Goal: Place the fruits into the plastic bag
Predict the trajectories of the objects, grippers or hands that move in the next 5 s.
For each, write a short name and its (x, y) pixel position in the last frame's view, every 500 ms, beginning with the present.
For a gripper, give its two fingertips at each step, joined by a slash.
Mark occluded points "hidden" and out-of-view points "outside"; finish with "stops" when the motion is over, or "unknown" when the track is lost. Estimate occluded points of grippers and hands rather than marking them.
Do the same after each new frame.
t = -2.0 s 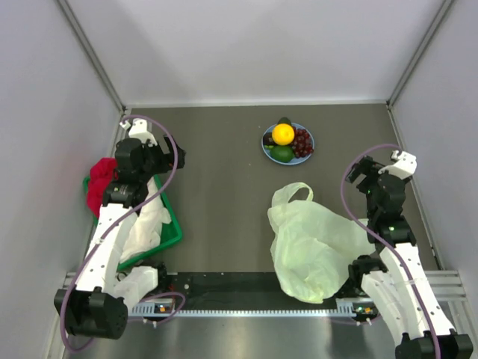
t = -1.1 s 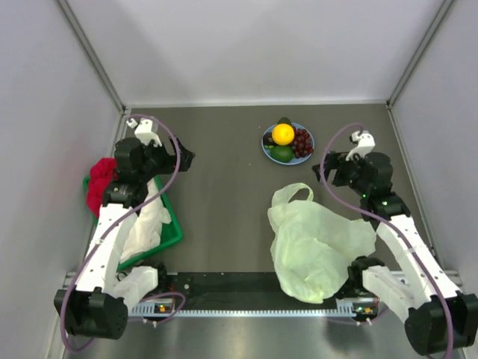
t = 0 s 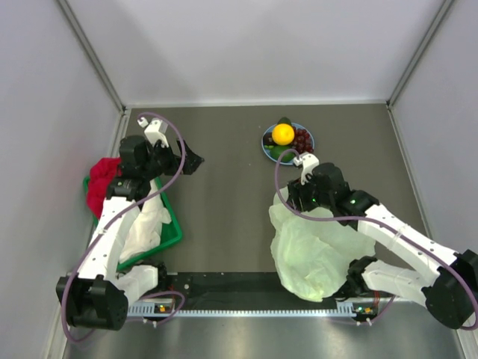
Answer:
pale green plastic bag: (315, 242) (314, 237) (285, 207) (285, 215) (288, 227) (285, 234) (281, 234) (280, 233) (279, 233) (278, 235) (276, 238)
robot's left gripper: (182, 158)/(203, 158) (188, 159)/(207, 158) (239, 167)/(253, 174) (266, 186)/(280, 198) (269, 205)/(275, 209) (268, 222)/(268, 222) (261, 225)/(261, 225) (259, 230)/(259, 230) (249, 213)/(266, 226) (255, 176)/(277, 184) (261, 179)/(280, 176)
robot's right gripper: (287, 202)/(300, 195) (292, 195)/(293, 195) (286, 163)/(286, 163) (281, 168)/(281, 168) (279, 179)/(280, 179) (284, 173)/(302, 174) (276, 189)/(291, 190) (273, 188)/(276, 188) (281, 168)/(281, 168) (281, 171)/(281, 171) (282, 180)/(282, 180)

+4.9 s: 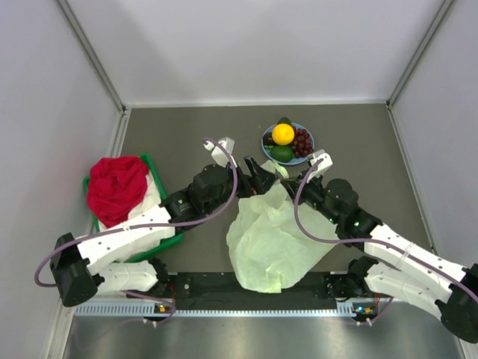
pale green plastic bag: (276, 237) (274, 239) (272, 239) (259, 220) (253, 207) (250, 208) (249, 207) (257, 199) (248, 207) (240, 212) (236, 211)
robot's left gripper: (257, 179)/(277, 176) (267, 181)/(285, 176) (278, 176)/(279, 176) (264, 151)/(264, 151) (258, 158)/(258, 158) (252, 172)/(252, 172) (248, 173)/(248, 173) (235, 168)/(235, 168) (231, 165)/(231, 165) (223, 164)/(223, 164) (212, 159)/(212, 159)
robot's right gripper: (282, 179)/(282, 179) (279, 182)/(279, 182) (274, 187)/(274, 187) (272, 187)/(290, 179) (267, 168)/(280, 164) (245, 195)/(255, 192) (247, 198)/(266, 196) (281, 182)/(305, 183) (262, 192)/(284, 190) (256, 191)/(276, 185) (273, 163)/(297, 158)

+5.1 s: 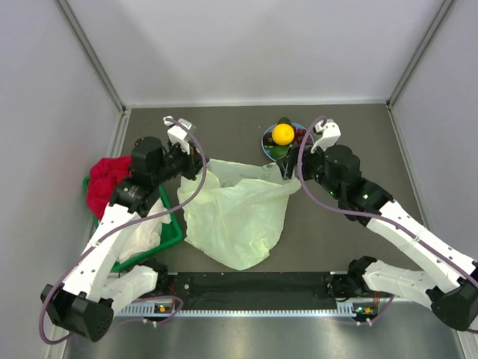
pale green plastic bag: (235, 210) (219, 205) (217, 205) (217, 205) (217, 205) (217, 205) (220, 206) (224, 207) (226, 208) stops
orange: (283, 134) (283, 134) (283, 134) (283, 134) (283, 134) (284, 133) (284, 131) (253, 149) (229, 167) (225, 177) hidden
robot's left gripper: (208, 158)/(208, 158) (189, 154)/(189, 154) (185, 153)/(185, 153) (186, 153)/(186, 153) (187, 153)/(187, 153) (188, 154)/(188, 154) (198, 157)/(198, 157) (209, 164)/(209, 164) (213, 169)/(213, 169) (222, 175)/(222, 175) (213, 168)/(213, 168)
robot's right gripper: (278, 159)/(303, 155) (278, 140)/(303, 137) (270, 130)/(294, 125) (272, 131)/(295, 126) (271, 135)/(294, 130) (273, 138)/(292, 133) (280, 122)/(301, 118) (246, 144)/(259, 136) (219, 175)/(225, 168) (205, 182)/(213, 178) (226, 203)/(240, 198)

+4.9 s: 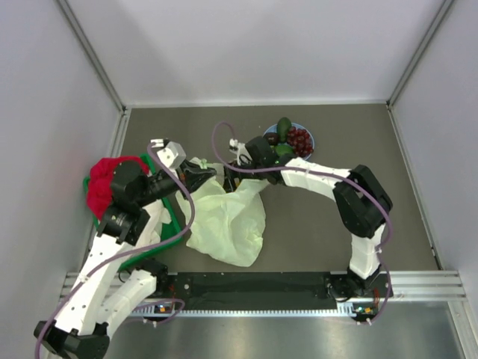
pale green plastic bag: (226, 210) (231, 206) (239, 178) (239, 185) (232, 179) stops
orange: hidden hidden (285, 162) hidden hidden hidden hidden (240, 185) hidden hidden hidden
robot's left gripper: (215, 170)/(215, 170) (192, 155)/(192, 155) (175, 152)/(175, 152) (192, 171)/(192, 171) (202, 178)/(202, 178) (201, 179)/(201, 179) (198, 176)/(198, 176) (196, 176)/(196, 176) (197, 177)/(197, 177) (195, 175)/(195, 175) (182, 171)/(182, 171)
robot's right gripper: (221, 197)/(235, 193) (252, 213)/(269, 206) (278, 172)/(299, 167) (264, 199)/(283, 194) (237, 184)/(256, 179) (229, 196)/(246, 190) (224, 195)/(245, 187) (223, 184)/(244, 176) (226, 169)/(248, 164) (225, 171)/(240, 160) (282, 141)/(306, 135)

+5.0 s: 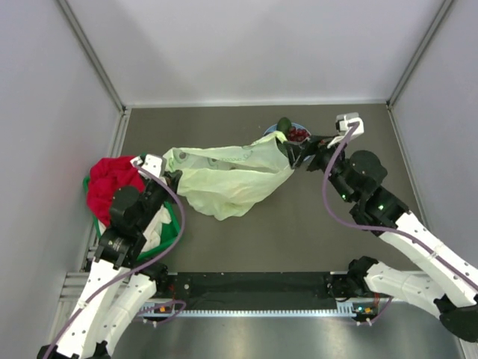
pale green plastic bag: (229, 177) (219, 177) (211, 177) stops
robot's left gripper: (180, 171)/(180, 171) (158, 169)/(158, 169) (148, 171)/(148, 171) stops
robot's right gripper: (285, 140)/(310, 135) (303, 142)/(326, 143) (285, 143)/(306, 147) (281, 147)/(299, 158) (280, 145)/(296, 156) (278, 145)/(293, 156) (276, 147)/(292, 158) (277, 147)/(291, 157) (278, 147)/(291, 157) (280, 147)/(292, 157) (281, 144)/(293, 154)

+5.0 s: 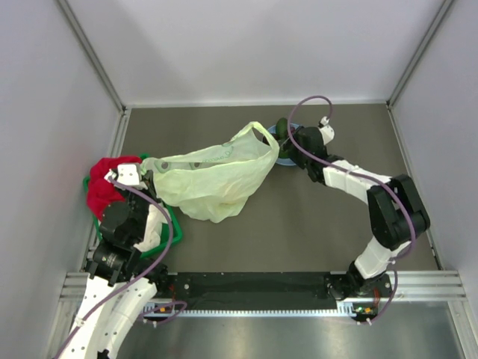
round green fruit: (286, 150) (294, 138) (314, 121) (277, 121) (238, 138) (220, 144) (222, 154) (222, 169) (223, 179) hidden hidden
robot's right gripper: (281, 144)/(293, 154) (297, 131)/(309, 141) (320, 114)/(333, 124) (279, 117)/(294, 121) (237, 134)/(252, 133) (220, 139)/(234, 138) (221, 148)/(234, 148) (221, 166)/(232, 164) (221, 181)/(232, 180) (205, 172)/(214, 170) (214, 188)/(222, 186)

